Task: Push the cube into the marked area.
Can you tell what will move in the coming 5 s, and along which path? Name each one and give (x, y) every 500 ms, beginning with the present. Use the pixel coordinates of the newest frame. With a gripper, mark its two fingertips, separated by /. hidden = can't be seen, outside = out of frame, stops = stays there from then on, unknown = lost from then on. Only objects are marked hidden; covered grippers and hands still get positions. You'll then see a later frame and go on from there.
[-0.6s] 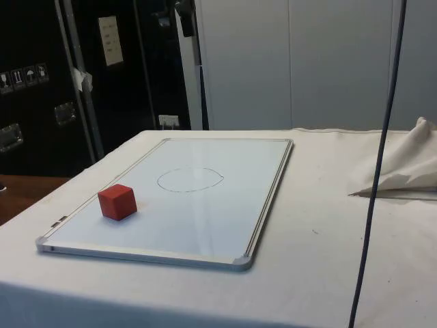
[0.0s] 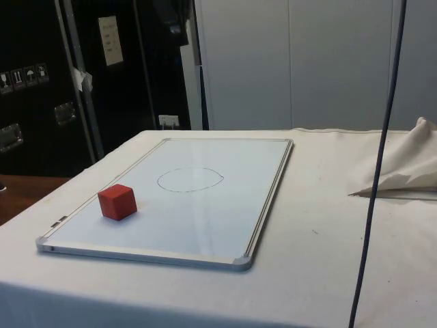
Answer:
red cube: (117, 202) (117, 202) (117, 202) (117, 202) (117, 202) (117, 202) (117, 202) (117, 202) (118, 202) (134, 195) (150, 192)
black robot gripper: (181, 44)/(184, 43) (160, 52)/(163, 51) (138, 65)/(141, 64) (115, 96)/(119, 94) (96, 133)/(99, 130) (80, 172)/(83, 168) (74, 194)/(77, 191) (87, 210)/(90, 208) (98, 206)/(100, 203) (113, 199)/(116, 196) (133, 203)/(136, 200)

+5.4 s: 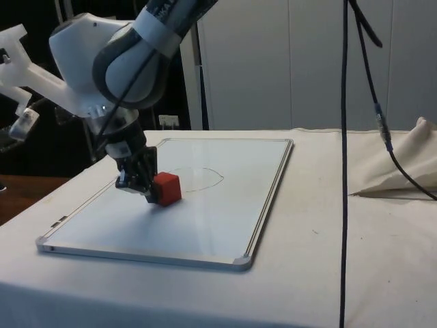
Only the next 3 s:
red cube: (165, 189) (176, 183) (183, 178) (189, 172) stops
black robot gripper: (152, 201)/(154, 198) (166, 194)/(169, 192) (178, 188)/(180, 185) (183, 176)/(185, 174) (176, 172)/(178, 170) (168, 173)/(170, 171) (164, 174)/(167, 172)

